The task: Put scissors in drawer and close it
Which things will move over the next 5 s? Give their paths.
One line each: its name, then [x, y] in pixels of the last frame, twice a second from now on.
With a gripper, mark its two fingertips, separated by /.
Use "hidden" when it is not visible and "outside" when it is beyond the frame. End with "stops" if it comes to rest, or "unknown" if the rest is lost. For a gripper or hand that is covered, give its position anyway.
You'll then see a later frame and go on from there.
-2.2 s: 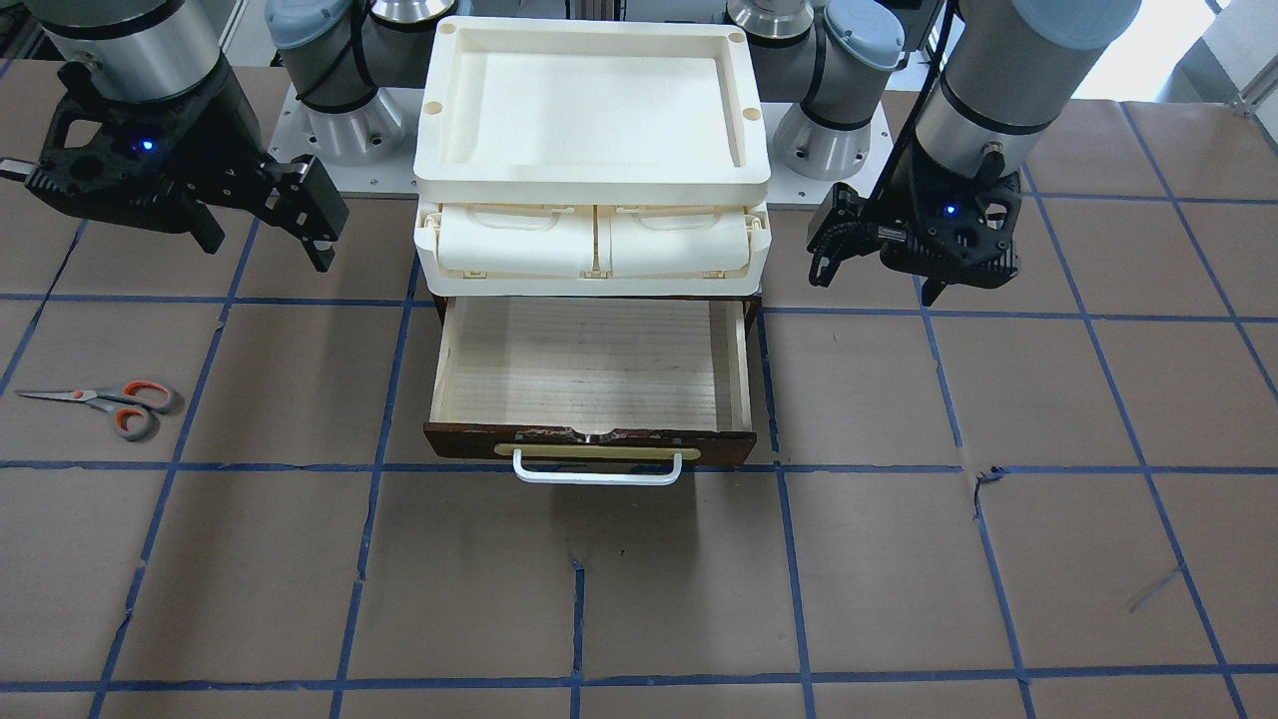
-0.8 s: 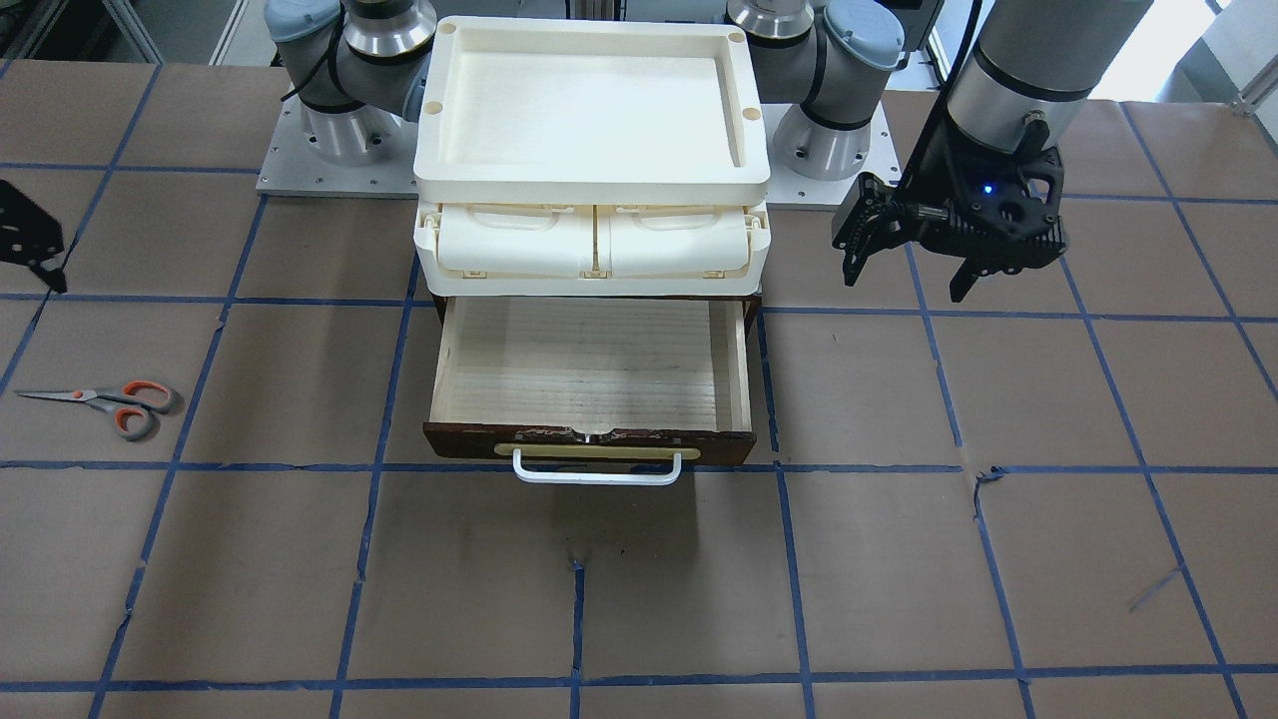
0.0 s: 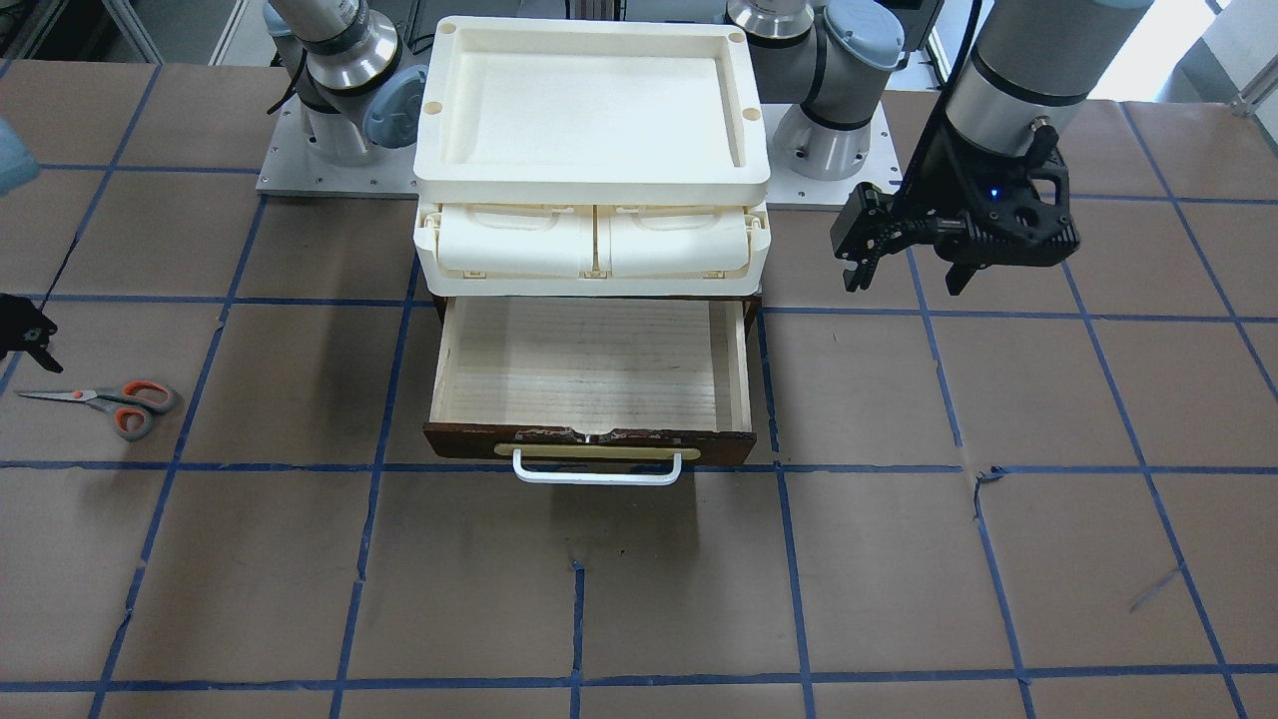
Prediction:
orange-handled scissors: [108, 403] [108, 403] [108, 403] [108, 404] [115, 404] [197, 393] [279, 381] [362, 370] [492, 371] [615, 372] [614, 378]
robot's left gripper: [946, 288]/[853, 285] [946, 287]/[852, 284] [943, 287]/[850, 283] [942, 287]/[849, 283] [941, 287]/[849, 283] [941, 287]/[848, 283] [941, 287]/[848, 283] [948, 277]/[854, 273] [956, 267]/[861, 264] [968, 260]/[872, 259] [969, 242]/[873, 241]
robot's right gripper: [47, 375]/outside [103, 375]/[58, 425] [108, 374]/[67, 425] [112, 381]/[75, 430] [105, 397]/[90, 417] [84, 397]/[68, 417] [132, 390]/[114, 416] [338, 355]/[326, 383] [561, 354]/[559, 381] [607, 355]/[608, 381] [593, 357]/[594, 382]

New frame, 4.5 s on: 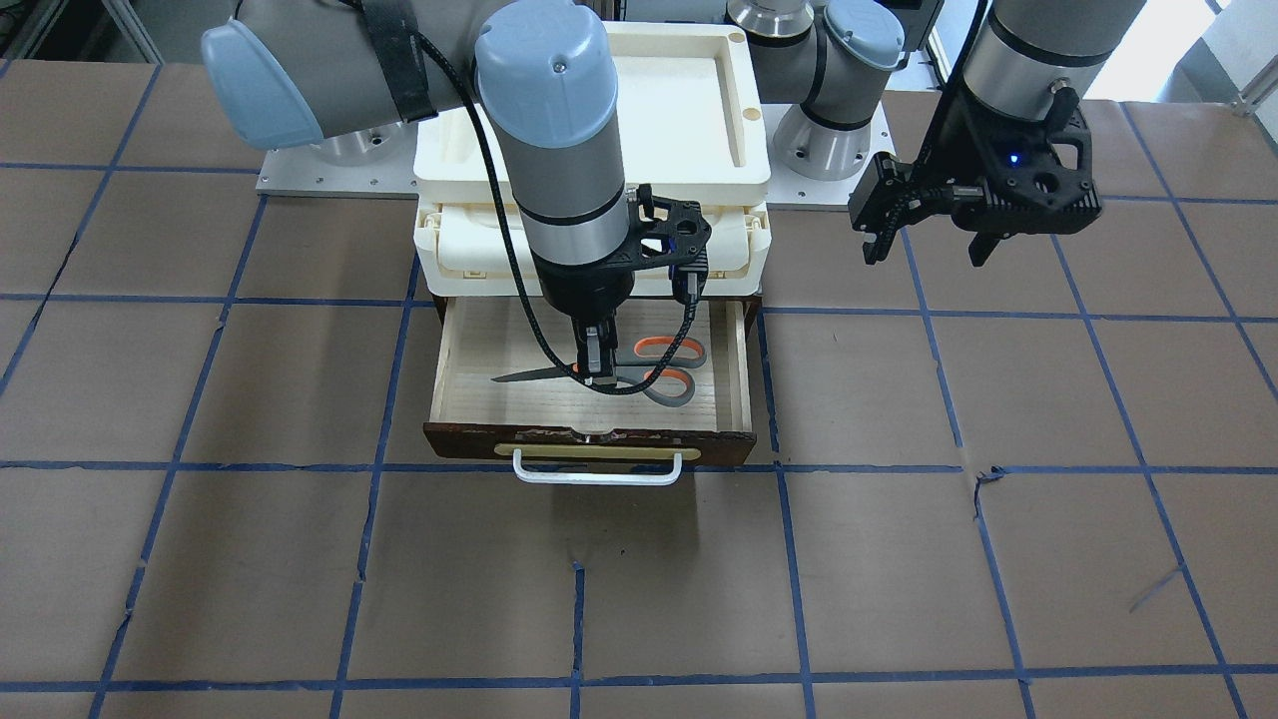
orange-handled scissors: [615, 372] [614, 377] [612, 383] [611, 389] [610, 392] stops
robot's left gripper: [968, 261]/[871, 260] [968, 242]/[872, 241] [986, 221]/[886, 222] [973, 216]/[875, 217] [979, 224]/[881, 224] [973, 227]/[876, 226] [971, 227]/[875, 227] [975, 222]/[877, 223] [973, 218]/[876, 219] [972, 224]/[875, 225] [969, 243]/[871, 242]
robot's right gripper: [608, 355]/[609, 380] [593, 357]/[594, 382] [598, 366]/[596, 391] [605, 371]/[603, 396] [607, 374]/[605, 399] [604, 376]/[602, 400] [604, 379]/[602, 403] [605, 381]/[603, 405] [605, 381]/[603, 405] [604, 379]/[601, 405] [608, 360]/[602, 419]

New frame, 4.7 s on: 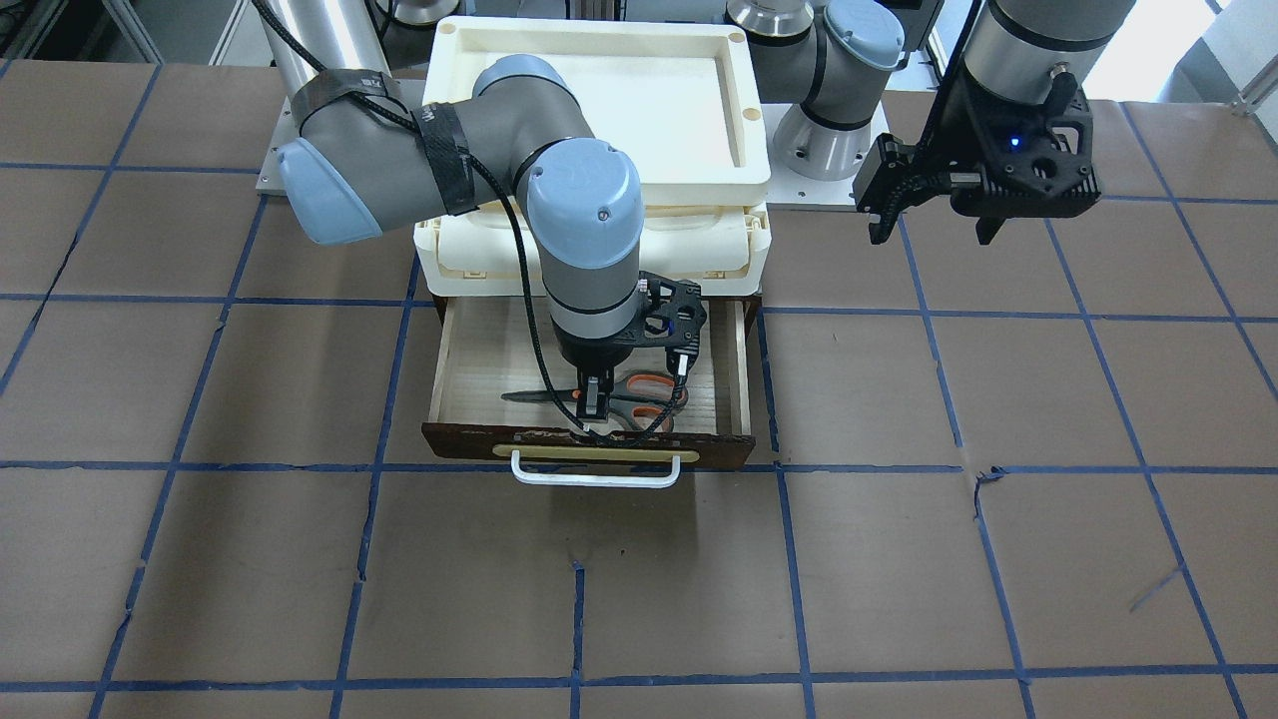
robot's left gripper: [975, 234]/[877, 234] [950, 248]/[855, 244] [942, 248]/[847, 243] [947, 248]/[853, 245] [947, 247]/[853, 246] [946, 246]/[853, 245] [956, 272]/[861, 270] [933, 393]/[841, 388] [881, 494]/[796, 487] [827, 504]/[746, 494] [816, 506]/[738, 497]
robot's right gripper: [605, 374]/[601, 409] [610, 350]/[604, 414] [568, 282]/[543, 353] [425, 250]/[335, 310] [313, 251]/[193, 262] [318, 246]/[213, 236] [318, 241]/[214, 229] [324, 241]/[220, 230] stops

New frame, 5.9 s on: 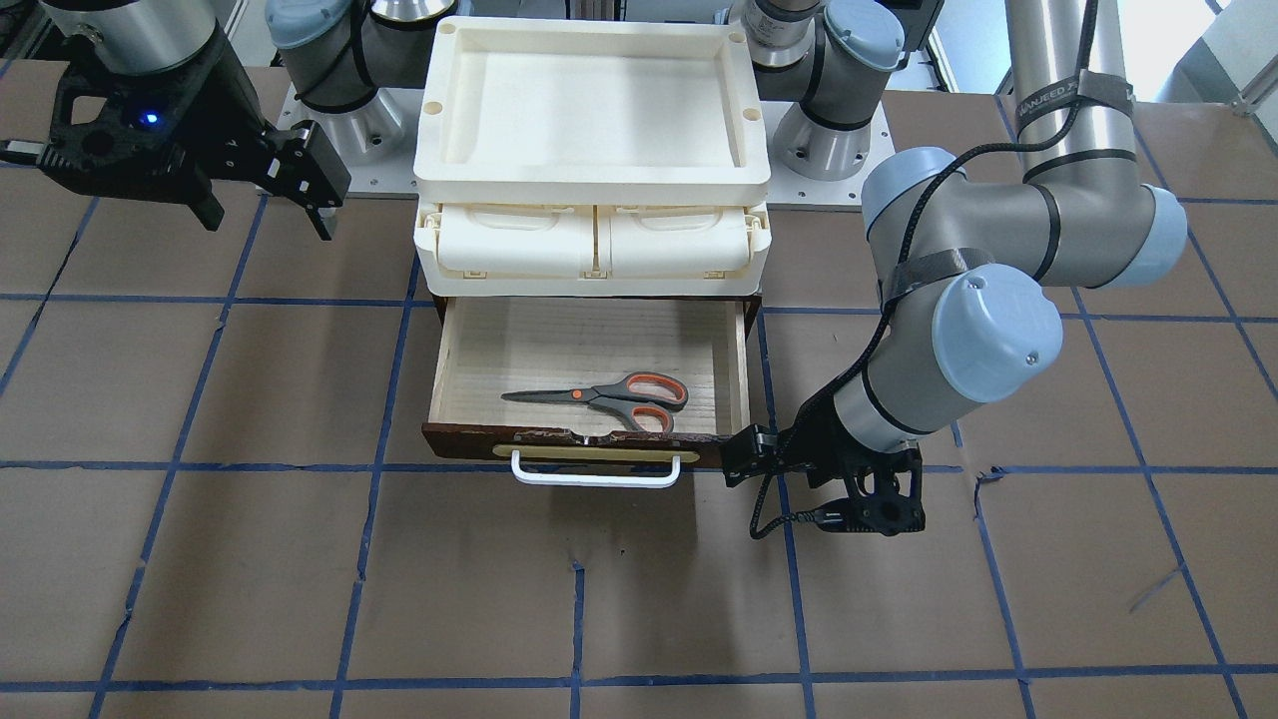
orange-handled scissors: [609, 399] [611, 398] [616, 385] [617, 373] [617, 362] [618, 351] [619, 342] hidden hidden hidden hidden
wooden drawer with white handle: [591, 383] [591, 383] [597, 372] [599, 360] [599, 348] [600, 337] [601, 326] [601, 311] [601, 297] [601, 287] [600, 285]
robot's left gripper: [809, 480]/[734, 479] [805, 463]/[731, 463] [806, 434]/[732, 434] [806, 419]/[732, 419] [803, 403]/[730, 404] [801, 391]/[729, 393] [797, 374]/[726, 377] [794, 350]/[724, 356] [797, 328]/[727, 336] [796, 314]/[727, 323] [790, 308]/[721, 318]
robot's right gripper: [329, 231]/[224, 222] [326, 231]/[220, 224] [328, 231]/[222, 225] [329, 231]/[223, 225] [329, 231]/[223, 225] [327, 231]/[221, 225] [328, 231]/[222, 225] [328, 233]/[221, 228] [316, 261]/[205, 261] [320, 269]/[210, 269] [318, 279]/[210, 276]

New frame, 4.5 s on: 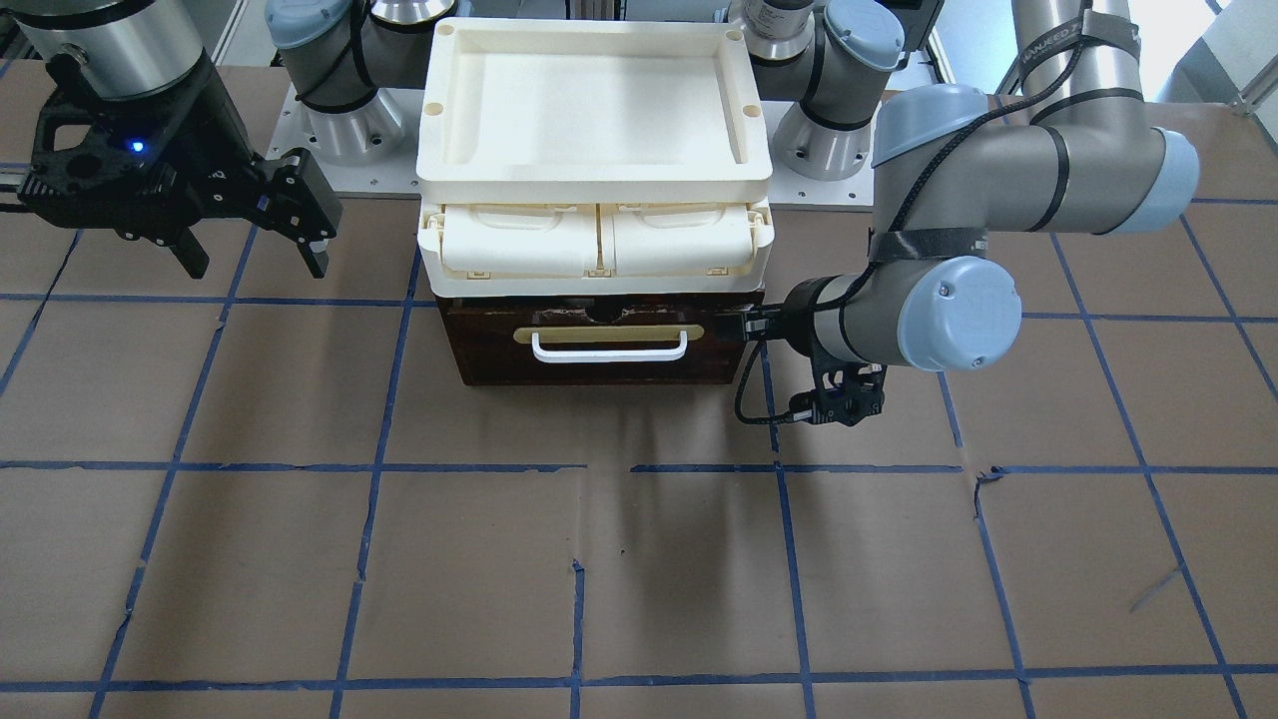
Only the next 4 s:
robot's left gripper: [796, 314]/[727, 323] [791, 308]/[721, 318] [789, 338]/[719, 346] [826, 384]/[747, 390] [921, 363]/[832, 367] [954, 316]/[859, 318] [959, 273]/[864, 276] stops

